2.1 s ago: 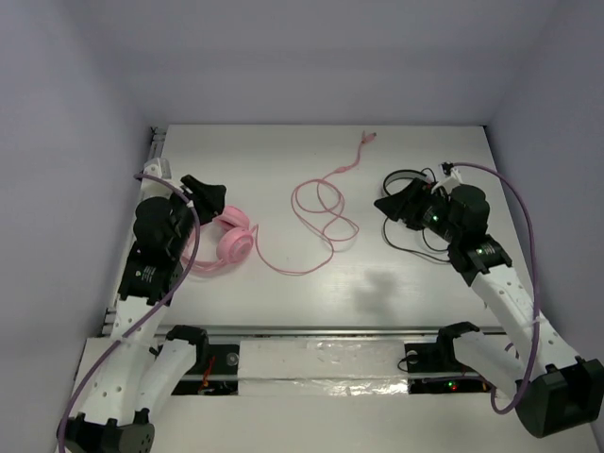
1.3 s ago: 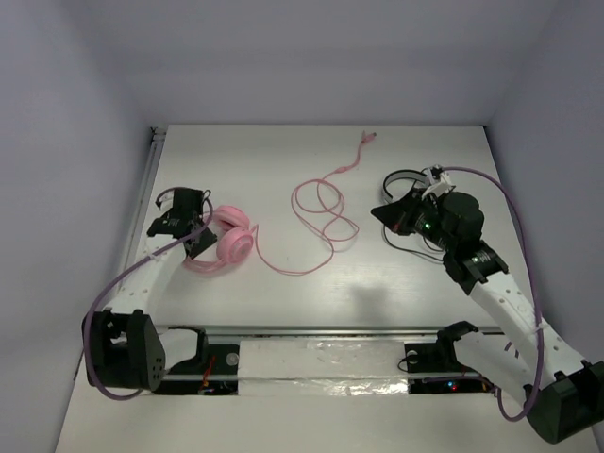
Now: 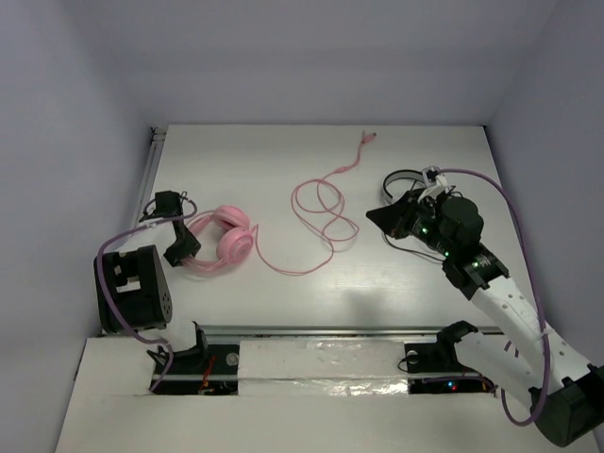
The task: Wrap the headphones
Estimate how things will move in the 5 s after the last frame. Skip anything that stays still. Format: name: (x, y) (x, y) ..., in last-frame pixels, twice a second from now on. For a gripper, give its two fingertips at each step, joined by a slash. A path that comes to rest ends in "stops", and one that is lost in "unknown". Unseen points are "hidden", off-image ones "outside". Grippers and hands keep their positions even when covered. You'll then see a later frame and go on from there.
pink headphones with cable: (225, 241) (245, 218) (277, 183) (280, 162) (274, 137) (261, 138) (249, 162) (259, 199) (275, 234) (284, 239) (293, 243)
robot's left gripper: (183, 263)/(193, 256) (214, 243)/(217, 241) (237, 189)/(239, 187) (249, 171)/(251, 170) (246, 142)/(247, 140) (238, 135)/(240, 133) (211, 183)/(213, 180) (212, 206)/(215, 204) (237, 229)/(240, 229) (245, 228)/(248, 228) (255, 231)/(258, 231)
robot's right gripper: (366, 213)/(366, 213) (345, 210)/(345, 210) (310, 220)/(323, 211) (309, 222)/(318, 215) (314, 218)/(320, 215) (307, 207)/(307, 207) (292, 248)/(292, 248) (282, 254)/(282, 254) (293, 255)/(293, 255) (321, 253)/(321, 253) (342, 229)/(342, 229)

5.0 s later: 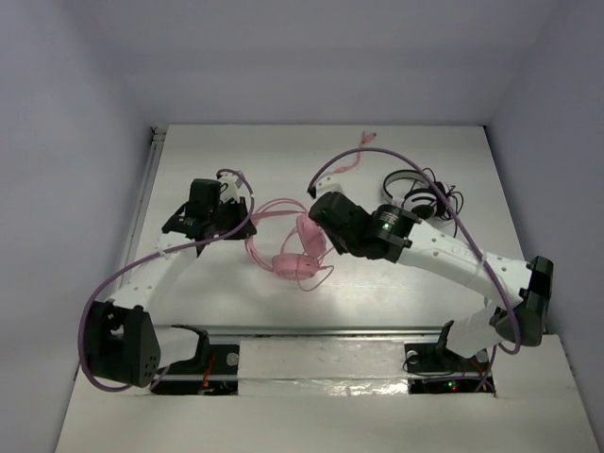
pink headphones with cable: (292, 243) (302, 251) (303, 249) (308, 241) (313, 232) (316, 206) (318, 189) (320, 179) (313, 158) (276, 129) (265, 149)
robot's left gripper: (253, 230)/(256, 230) (268, 235)/(271, 235) (271, 229)/(274, 229) (274, 229)/(277, 229) (277, 221)/(280, 221) (279, 182)/(282, 182) (283, 172)/(286, 172) (284, 161)/(286, 161) (280, 148)/(282, 147) (236, 143)/(239, 141) (214, 162)/(217, 160)
robot's right gripper: (342, 232)/(342, 232) (312, 202)/(312, 202) (294, 227)/(294, 227) (296, 211)/(309, 201) (328, 169)/(328, 169) (341, 192)/(350, 189) (321, 203)/(332, 199) (317, 201)/(326, 199) (318, 210)/(318, 210) (289, 246)/(289, 246) (295, 267)/(295, 267)

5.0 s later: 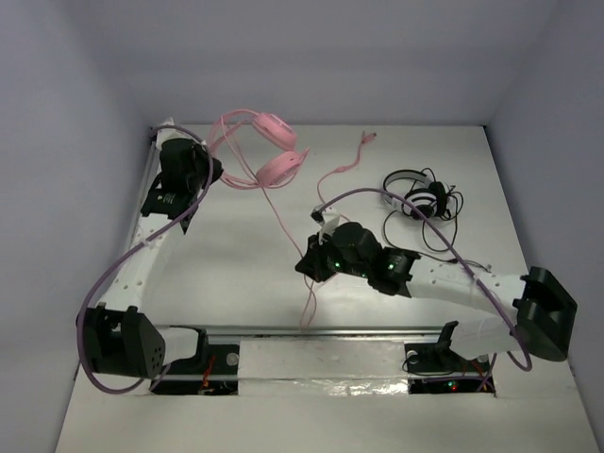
pink headphones with cable: (264, 151) (286, 204) (294, 241) (303, 245) (313, 243) (316, 227) (314, 189) (300, 143) (288, 120) (274, 130) (296, 180)
robot's left gripper: (215, 164)/(218, 161) (237, 198)/(241, 198) (250, 231)/(254, 231) (257, 231)/(261, 231) (273, 218)/(276, 219) (279, 203)/(282, 204) (273, 166)/(276, 166) (258, 122)/(261, 122) (237, 110)/(240, 108) (227, 144)/(230, 141) (249, 181)/(253, 180)
robot's right gripper: (295, 267)/(295, 267) (297, 252)/(297, 252) (312, 227)/(312, 227) (331, 216)/(331, 216) (332, 204)/(334, 204) (324, 205)/(327, 203) (315, 224)/(319, 221) (310, 237)/(314, 235) (299, 266)/(302, 263) (271, 298)/(271, 298) (245, 302)/(245, 302)

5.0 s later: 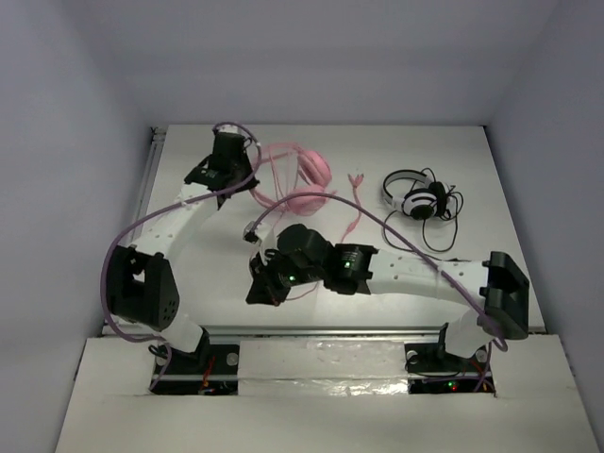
pink headphones with cable: (296, 180) (296, 257) (307, 252) (314, 244) (314, 189) (310, 153) (310, 140) (306, 126) (269, 115) (265, 172) (289, 227)
robot's left gripper: (250, 181)/(253, 180) (255, 241)/(258, 241) (262, 236)/(266, 236) (275, 225)/(278, 226) (275, 164)/(278, 165) (272, 130)/(274, 130) (272, 116)/(274, 115) (263, 117)/(265, 115) (220, 131)/(223, 129) (212, 181)/(216, 179) (245, 237)/(248, 237)
robot's right gripper: (245, 302)/(245, 302) (300, 251)/(300, 251) (334, 222)/(334, 222) (342, 211)/(342, 211) (315, 225)/(317, 224) (309, 219)/(313, 217) (305, 224)/(310, 221) (302, 230)/(302, 230) (274, 293)/(274, 293) (278, 284)/(278, 284) (311, 244)/(311, 244)

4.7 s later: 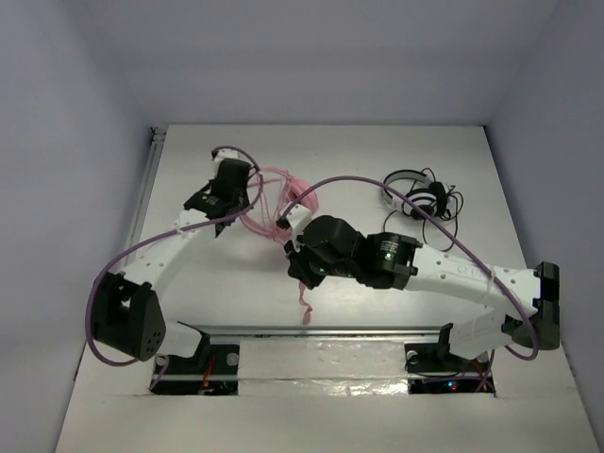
pink headphones with cable: (281, 203) (294, 244) (301, 245) (303, 230) (305, 213) (307, 199) (307, 186) (303, 173) (296, 174) (298, 190) (299, 202)
robot's left gripper: (236, 202)/(240, 201) (248, 235)/(252, 236) (263, 227)/(267, 228) (265, 208)/(268, 209) (267, 188)/(270, 189) (267, 176)/(270, 176) (267, 169)/(269, 169) (260, 175)/(262, 173) (243, 185)/(246, 183) (255, 213)/(258, 211) (260, 224)/(263, 222)
robot's right gripper: (289, 270)/(289, 270) (327, 227)/(327, 227) (339, 211)/(339, 211) (321, 214)/(326, 212) (308, 223)/(315, 218) (313, 229)/(320, 223) (319, 227)/(320, 226) (301, 236)/(301, 236) (279, 250)/(280, 250) (275, 240)/(276, 240) (285, 229)/(285, 230)

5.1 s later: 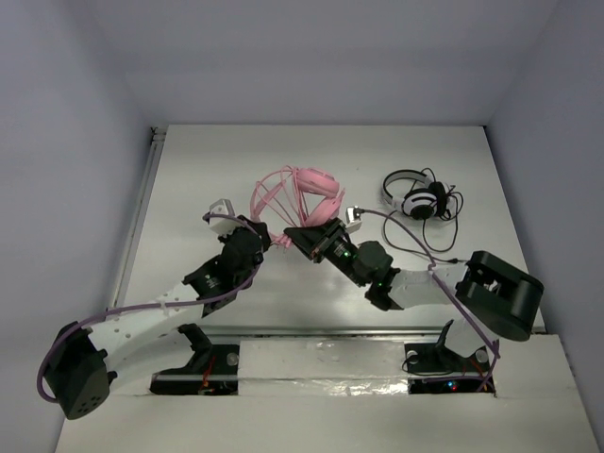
pink headphones with cable: (299, 202) (299, 201) (304, 200) (304, 196) (304, 194) (309, 203) (315, 214) (318, 218) (311, 209) (315, 203) (317, 200)
robot's left gripper: (260, 224)/(263, 222) (257, 223)/(260, 222) (264, 219)/(268, 217) (267, 213)/(271, 212) (267, 214)/(272, 213) (284, 207)/(288, 206) (285, 217)/(290, 217) (285, 217)/(289, 217) (272, 215)/(275, 214) (281, 206)/(287, 204) (244, 206)/(267, 191)
robot's right gripper: (286, 227)/(286, 228) (286, 221)/(286, 222) (289, 217)/(290, 218) (293, 206)/(294, 208) (290, 207)/(290, 209) (295, 205)/(300, 213) (294, 210)/(304, 218) (307, 186)/(310, 188) (340, 194)/(340, 194) (341, 205)/(349, 206) (345, 201)/(368, 202)

